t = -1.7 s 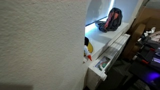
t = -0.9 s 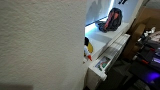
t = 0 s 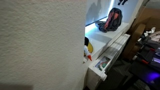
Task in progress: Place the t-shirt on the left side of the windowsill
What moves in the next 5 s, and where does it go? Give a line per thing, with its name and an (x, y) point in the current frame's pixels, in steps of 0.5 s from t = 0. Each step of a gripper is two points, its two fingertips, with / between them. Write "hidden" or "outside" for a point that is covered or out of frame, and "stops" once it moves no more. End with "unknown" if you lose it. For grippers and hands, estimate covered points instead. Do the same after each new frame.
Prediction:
black robot gripper: (118, 5)/(122, 5) (119, 6)/(123, 6) (118, 3)/(123, 2) (119, 5)/(123, 4) (119, 6)/(123, 5) (119, 6)/(124, 6) (119, 6)/(124, 6) outside outside (122, 11)/(127, 11) (122, 12)/(127, 12)

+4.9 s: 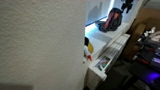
dark grey t-shirt with red print: (112, 21) (112, 21) (112, 21) (112, 21) (112, 21) (112, 21) (112, 21) (112, 21) (113, 19) (114, 16) (114, 11)
black robot gripper: (122, 13)/(127, 13) (124, 11)/(129, 11) (124, 11)/(129, 10) (124, 11)/(128, 9) (120, 10)/(124, 8) (119, 10)/(122, 9) (118, 12)/(121, 11) (119, 13)/(120, 12) outside outside outside

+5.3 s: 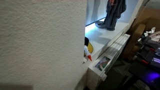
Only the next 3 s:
dark grey t-shirt with red print: (114, 9) (108, 4) (100, 7) (92, 6) (86, 6) (84, 12) (85, 24)

